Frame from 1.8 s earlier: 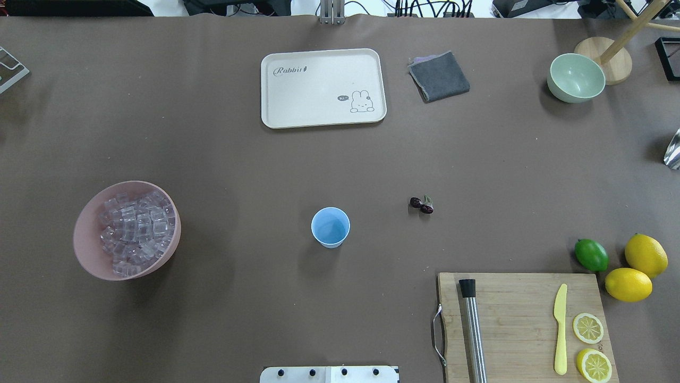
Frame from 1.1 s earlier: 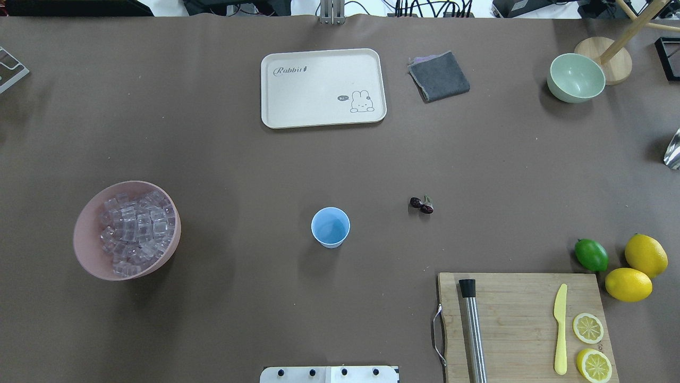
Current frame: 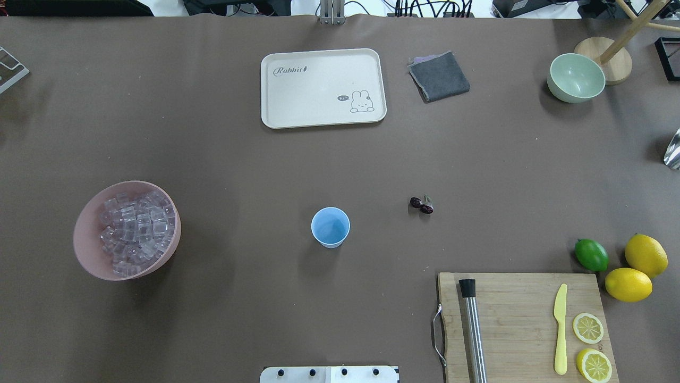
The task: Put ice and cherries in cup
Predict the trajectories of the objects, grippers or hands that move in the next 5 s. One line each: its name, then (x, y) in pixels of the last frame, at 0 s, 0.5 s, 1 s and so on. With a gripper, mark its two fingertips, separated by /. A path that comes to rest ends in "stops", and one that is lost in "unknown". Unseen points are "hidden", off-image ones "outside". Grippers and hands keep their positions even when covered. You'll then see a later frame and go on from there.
robot's left gripper: outside outside outside outside/(9, 173) (76, 169)/(112, 176) (113, 190)/(153, 199) (108, 202)/(147, 211) (115, 213)/(153, 223) (115, 216)/(152, 226) (119, 217)/(154, 226) (125, 218)/(154, 225)

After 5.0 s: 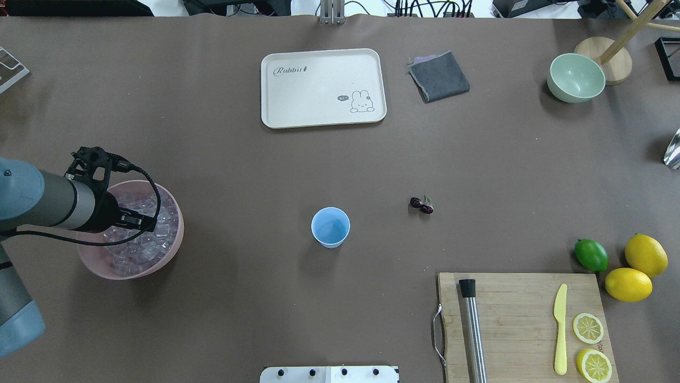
clear ice cube: hidden hidden hidden hidden hidden hidden (150, 191) (195, 175) (269, 175) (315, 190) (322, 199)
robot's left gripper: (125, 218)/(154, 226) (129, 219)/(152, 225) (128, 219)/(152, 225) (130, 219)/(151, 225) (131, 219)/(151, 225) (130, 215)/(150, 221) (131, 197)/(151, 202) (181, 181)/(201, 182) (259, 186)/(280, 184) (309, 203)/(331, 201) (314, 209)/(335, 207)

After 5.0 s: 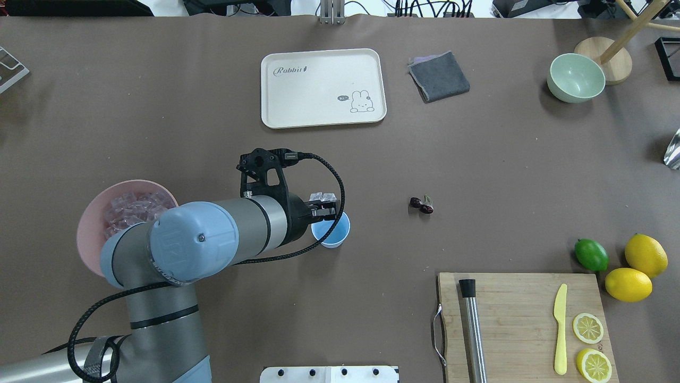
clear ice cube: (322, 199) hidden hidden hidden (329, 227) stops
robot's left gripper: (314, 209)/(335, 207) (315, 217)/(336, 216) (316, 226)/(341, 225) (308, 223)/(344, 222) (285, 217)/(326, 221) (218, 203)/(261, 216) (158, 212)/(199, 227) (112, 229)/(148, 245) (119, 236)/(142, 246) (132, 241)/(154, 252) (140, 248)/(161, 258)

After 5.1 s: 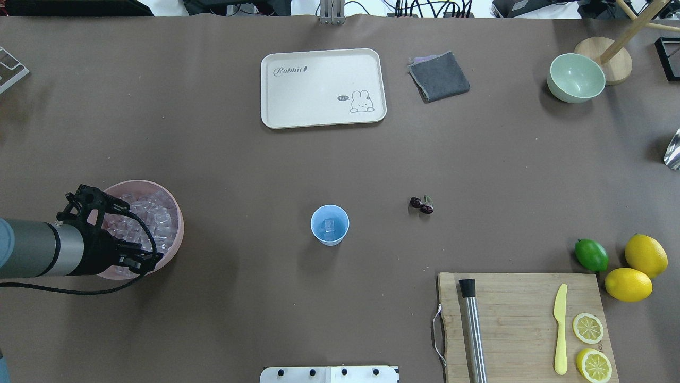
clear ice cube: hidden hidden hidden hidden (237, 211) (291, 206) (326, 202) hidden (334, 227) stops
robot's left gripper: (141, 248)/(161, 258) (143, 249)/(160, 257) (146, 248)/(158, 254) (155, 241)/(167, 247) (221, 219)/(233, 221) (299, 210)/(312, 211) (324, 206)/(337, 206) (311, 207)/(341, 207) (286, 204)/(327, 208) (203, 181)/(247, 195) (64, 143)/(108, 162)

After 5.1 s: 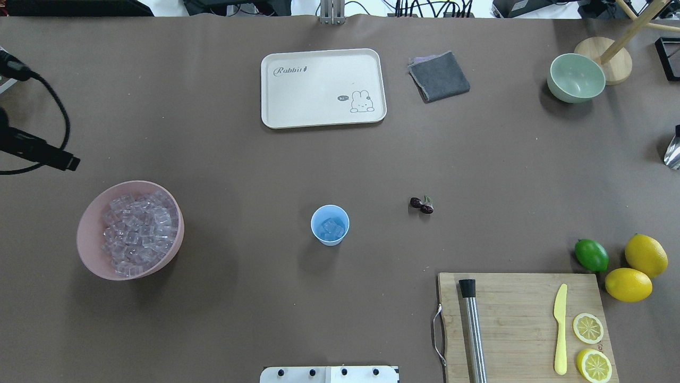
robot's left gripper: (30, 147)/(74, 165) outside outside outside outside outside stops
robot's right gripper: (675, 132)/outside (589, 126)/(633, 131) (499, 158)/(543, 164) (442, 183)/(484, 190) (413, 185)/(453, 191) (411, 185)/(440, 191) (417, 187)/(441, 193) (418, 189)/(438, 194) (416, 191)/(435, 197) (412, 195)/(431, 202) (414, 199)/(428, 203)

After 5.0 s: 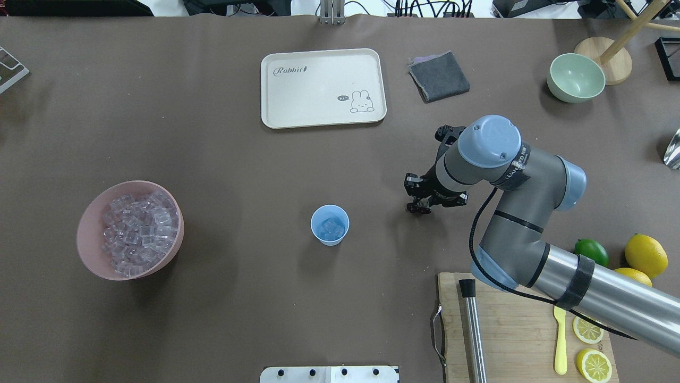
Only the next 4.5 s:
pair of dark cherries: (419, 206) (418, 206) (410, 203) (377, 202) (337, 209) (325, 227) stops
robot's right gripper: (414, 199)/(428, 203) (418, 201)/(421, 201) (411, 195)/(411, 195) (378, 194)/(379, 194) (337, 202)/(338, 202) (324, 203)/(335, 208) (317, 198)/(353, 214) (402, 151)/(449, 163) (564, 101)/(618, 97) outside

